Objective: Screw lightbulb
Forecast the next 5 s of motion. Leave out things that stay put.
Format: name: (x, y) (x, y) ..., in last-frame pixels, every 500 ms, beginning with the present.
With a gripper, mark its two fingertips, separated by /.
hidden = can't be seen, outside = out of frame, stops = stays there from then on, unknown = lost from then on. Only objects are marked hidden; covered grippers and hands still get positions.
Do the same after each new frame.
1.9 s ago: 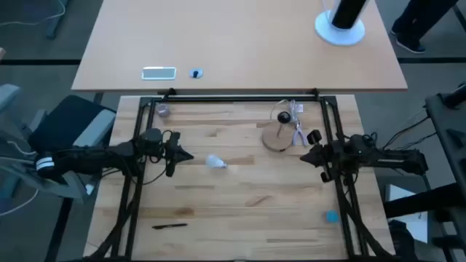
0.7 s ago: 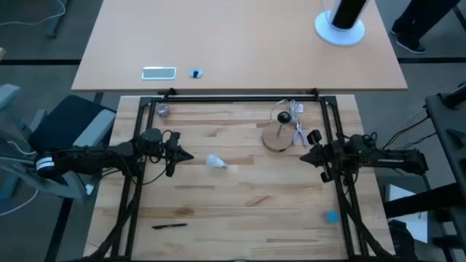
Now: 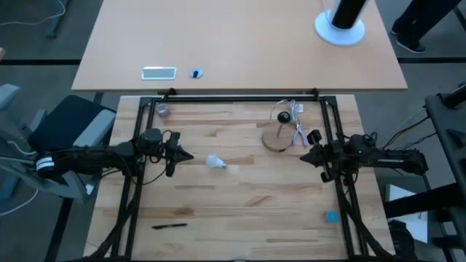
white lightbulb: (216, 162) (216, 162) (216, 162) (216, 162) (216, 162) (216, 162) (216, 162) (219, 163) (224, 164) (229, 166) (231, 164)
robot's left gripper: (194, 158)/(194, 158) (195, 152)/(195, 152) (196, 142)/(196, 142) (192, 133)/(192, 133) (199, 148)/(199, 148) (208, 157)/(208, 157) (205, 158)/(205, 158) (202, 160)/(202, 160) (208, 159)/(208, 159) (218, 165)/(218, 165) (221, 162)/(221, 162)
robot's right gripper: (301, 158)/(301, 158) (301, 158)/(301, 158) (301, 158)/(301, 158) (301, 156)/(301, 156) (300, 157)/(300, 157) (293, 156)/(293, 156) (270, 151)/(270, 151) (250, 154)/(250, 154) (239, 162)/(238, 155) (239, 167)/(238, 158) (250, 165)/(249, 155)

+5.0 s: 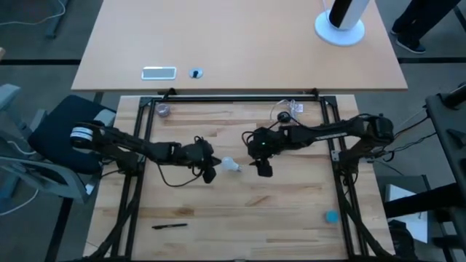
robot's left gripper: (221, 162)/(221, 162) (235, 161)/(235, 163) (235, 159)/(235, 167) (241, 157)/(241, 167) (260, 155)/(262, 164) (272, 150)/(274, 160) (272, 150)/(275, 159) (272, 150)/(275, 159) (271, 151)/(275, 159) (262, 167)/(265, 175) (227, 163)/(230, 172)
robot's right gripper: (250, 165)/(249, 155) (265, 163)/(264, 154) stops

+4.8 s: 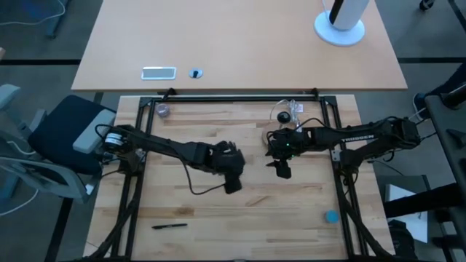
white lightbulb: hidden hidden (231, 165) (230, 165) (227, 167) (223, 168) stops
robot's left gripper: (234, 164)/(236, 173) (221, 163)/(225, 171) (212, 165)/(217, 173) (210, 156)/(215, 164) (206, 154)/(210, 162) (205, 159)/(209, 167) (207, 168)/(211, 175) (210, 168)/(214, 175) (211, 169)/(214, 176) (216, 172)/(219, 178) (218, 173)/(221, 179)
robot's right gripper: (266, 165)/(265, 156) (264, 164)/(263, 155) (257, 163)/(256, 154) (240, 170)/(240, 161) (233, 172)/(234, 163) (230, 175)/(231, 166) (230, 174)/(229, 165) (224, 171)/(224, 162) stops

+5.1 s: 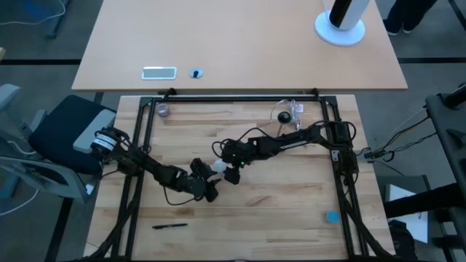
white lightbulb: (221, 167) (221, 168) (222, 169) (222, 170) (222, 171) (239, 145) (266, 118) (280, 110) (284, 107) (289, 104) (288, 105)
robot's left gripper: (218, 173)/(221, 178) (218, 172)/(221, 178) (222, 175)/(225, 181) (225, 175)/(228, 181) (225, 182)/(226, 188) (218, 155)/(220, 163) (238, 121)/(240, 130) (265, 106)/(267, 115) (263, 100)/(264, 109) (273, 99)/(273, 108) (283, 99)/(283, 108)
robot's right gripper: (223, 173)/(225, 163) (224, 175)/(227, 165) (224, 174)/(227, 164) (224, 177)/(227, 167) (225, 174)/(226, 169) (236, 155)/(236, 150) (264, 120)/(265, 115) (275, 110)/(276, 105) (283, 107)/(285, 102) (282, 108)/(284, 104) (281, 110)/(283, 105)

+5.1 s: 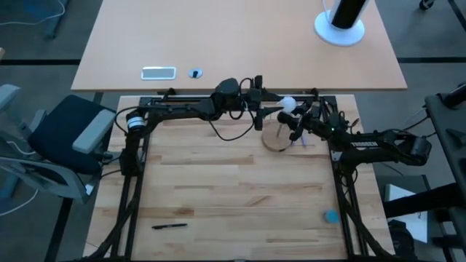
robot's right gripper: (280, 111)/(283, 104) (279, 113)/(282, 105) (278, 114)/(281, 107) (278, 114)/(281, 108) (278, 114)/(281, 108) (278, 114)/(281, 108) (278, 114)/(281, 107) (279, 114)/(282, 107) (279, 115)/(283, 107) (286, 117)/(289, 110) (295, 114)/(298, 107)

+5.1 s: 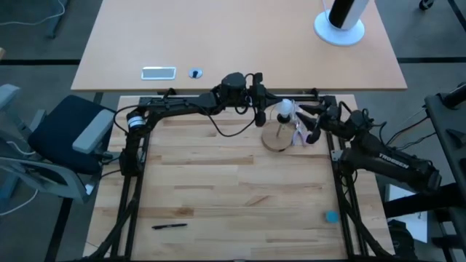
robot's left gripper: (283, 100)/(283, 100) (283, 101)/(283, 101) (283, 100)/(283, 100) (281, 102)/(281, 102) (281, 110)/(281, 110) stops
robot's right gripper: (296, 112)/(299, 105) (290, 101)/(291, 100) (286, 102)/(287, 102) (289, 102)/(290, 102) (289, 102)/(290, 102) (292, 101)/(293, 100) (299, 100)/(299, 99) (295, 104)/(295, 103) stops

